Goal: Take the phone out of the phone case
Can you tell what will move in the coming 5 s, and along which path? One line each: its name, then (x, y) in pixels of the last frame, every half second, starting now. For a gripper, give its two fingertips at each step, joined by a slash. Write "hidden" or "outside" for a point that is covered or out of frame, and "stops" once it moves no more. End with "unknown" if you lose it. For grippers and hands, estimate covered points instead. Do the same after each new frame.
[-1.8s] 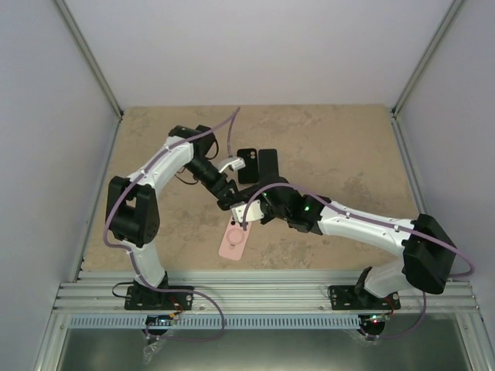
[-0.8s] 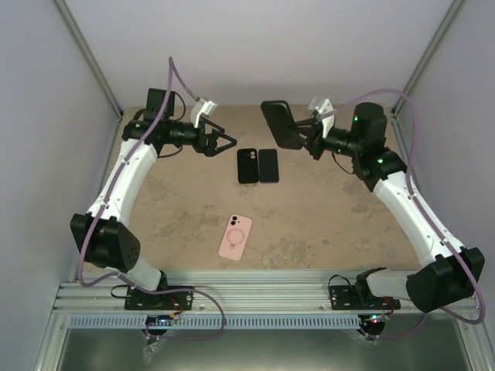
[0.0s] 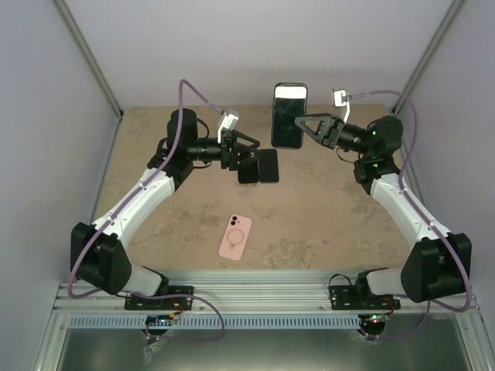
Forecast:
robot's left gripper: (259, 144)/(263, 154) (266, 144)/(268, 153) (269, 143)/(272, 150) (269, 142)/(273, 148) (271, 151)/(272, 159) (271, 143)/(272, 150) (268, 145)/(272, 151) (271, 148)/(271, 154) (270, 141)/(273, 147) (270, 144)/(273, 151) (272, 146)/(272, 152)

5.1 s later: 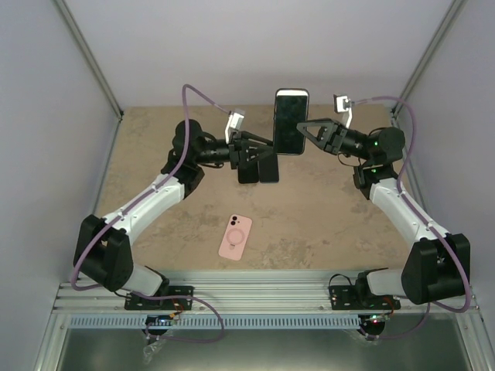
black phone case: (291, 121) (291, 121) (293, 120) (292, 122) (289, 127) (283, 133) (279, 141) (281, 139) (271, 134) (268, 136) (267, 140)
dark smartphone: (291, 121) (291, 121) (293, 120) (292, 122) (289, 127) (283, 133) (279, 141) (281, 139) (272, 134) (268, 135) (268, 138)
robot's left gripper: (272, 144)/(273, 150) (272, 143)/(275, 148) (272, 142)/(275, 146) (274, 142)/(277, 146) (275, 139)/(278, 144) (274, 144)/(275, 148) (272, 156)/(272, 156) (273, 154)/(273, 154) (264, 148)/(265, 147) stops
robot's right gripper: (298, 125)/(298, 124) (299, 124)/(299, 123) (300, 124)/(300, 123) (298, 126)/(298, 126) (295, 133)/(295, 132) (289, 139)/(289, 138) (285, 145)/(285, 144) (292, 140)/(294, 136) (293, 136)/(305, 119) (269, 152)/(281, 129) (265, 158)/(272, 139)

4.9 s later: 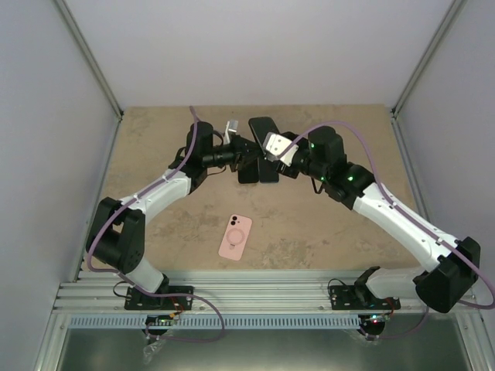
black phone case: (268, 140) (267, 139) (266, 141) (265, 143) (262, 150) (250, 148) (234, 140) (222, 133) stops
dark smartphone: (268, 138) (268, 138) (267, 140) (266, 143) (266, 146) (271, 133) (285, 137) (298, 149) (302, 156) (296, 166) (298, 170)
robot's left gripper: (265, 150)/(265, 148) (264, 150)/(265, 148) (262, 152)/(263, 150) (261, 153)/(261, 151) (259, 158)/(260, 157) (252, 163)/(254, 161) (237, 159)/(238, 157) (221, 147)/(222, 146) stops
robot's right gripper: (265, 156)/(273, 137) (267, 154)/(273, 139) (266, 152)/(268, 144) (266, 150)/(266, 148) (267, 152)/(268, 150) (272, 143)/(272, 141) (294, 137)/(295, 135) (306, 155)/(307, 153) (303, 161)/(304, 159) (294, 171)/(294, 169) (295, 176)/(295, 175)

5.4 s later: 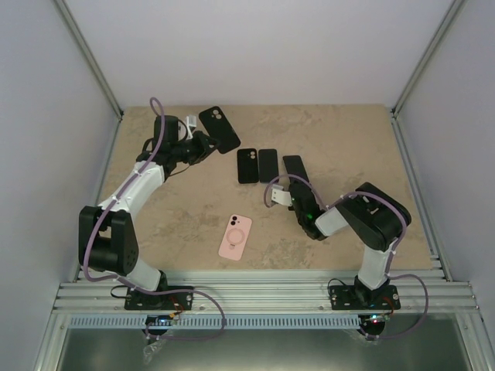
black phone case: (220, 130) (220, 130) (220, 130) (220, 130) (219, 130) (218, 134) (217, 149) (221, 162) (224, 168) stops
robot's left gripper: (219, 144)/(220, 143) (219, 144)/(220, 143) (219, 144)/(220, 143) (218, 144)/(220, 143) (218, 144)/(220, 143) (214, 145)/(215, 144) (210, 163)/(211, 162) (215, 171)/(217, 170) (217, 177)/(218, 176) (215, 175)/(222, 171) (194, 164)/(215, 162)
robot's right gripper: (294, 183)/(294, 180) (291, 183)/(291, 180) (287, 182)/(287, 177) (286, 180)/(286, 169) (285, 186)/(286, 165) (283, 180)/(288, 154) (288, 167)/(302, 141) (297, 172)/(313, 148) (296, 173)/(312, 149) (296, 174)/(312, 151) (298, 171)/(316, 148)

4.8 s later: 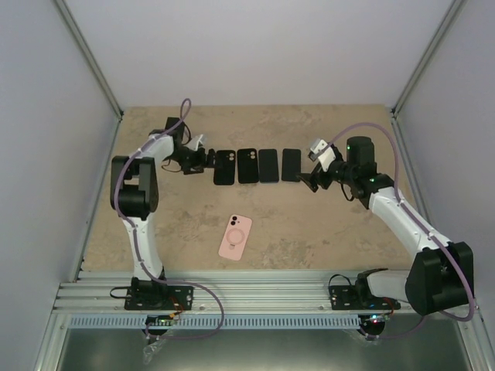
phone in pink case: (235, 237) (235, 237) (235, 237) (235, 237) (235, 237) (237, 238) (245, 229) (245, 229) (245, 228) (247, 222) (258, 216)
robot's left gripper: (203, 171)/(221, 166) (201, 171)/(225, 174) (213, 214)/(238, 221) (220, 221)/(245, 232) (225, 226)/(250, 238) (232, 227)/(251, 239) (243, 215)/(258, 232) (239, 214)/(258, 233) (238, 220)/(254, 235) (238, 219)/(254, 234) (254, 203)/(268, 218)
robot's right gripper: (297, 174)/(313, 151) (302, 170)/(320, 147) (307, 168)/(327, 146) (308, 168)/(328, 146) (309, 168)/(328, 146) (308, 168)/(328, 147) (308, 169)/(328, 147) (308, 169)/(327, 147) (308, 169)/(327, 147) (307, 169)/(325, 146) (307, 175)/(321, 147)

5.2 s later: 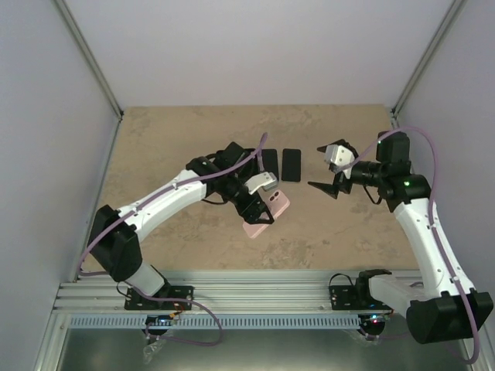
phone in pink case: (266, 214) (268, 227) (264, 234) (263, 236) (266, 227) (273, 208) (279, 208) stops
robot's left gripper: (264, 207)/(273, 222) (272, 221)/(267, 236) (271, 229)/(260, 242) (271, 229)/(259, 243) (269, 232)/(257, 242) (261, 198)/(257, 222) (251, 201)/(249, 220) (250, 205)/(247, 220) (251, 202)/(249, 217) (251, 204)/(250, 215) (251, 204)/(250, 211)
robot's right gripper: (309, 183)/(318, 150) (300, 217)/(294, 182) (284, 225)/(276, 201) (277, 233)/(270, 217) (274, 231)/(273, 228) (283, 204)/(282, 201) (296, 205)/(295, 202) stops

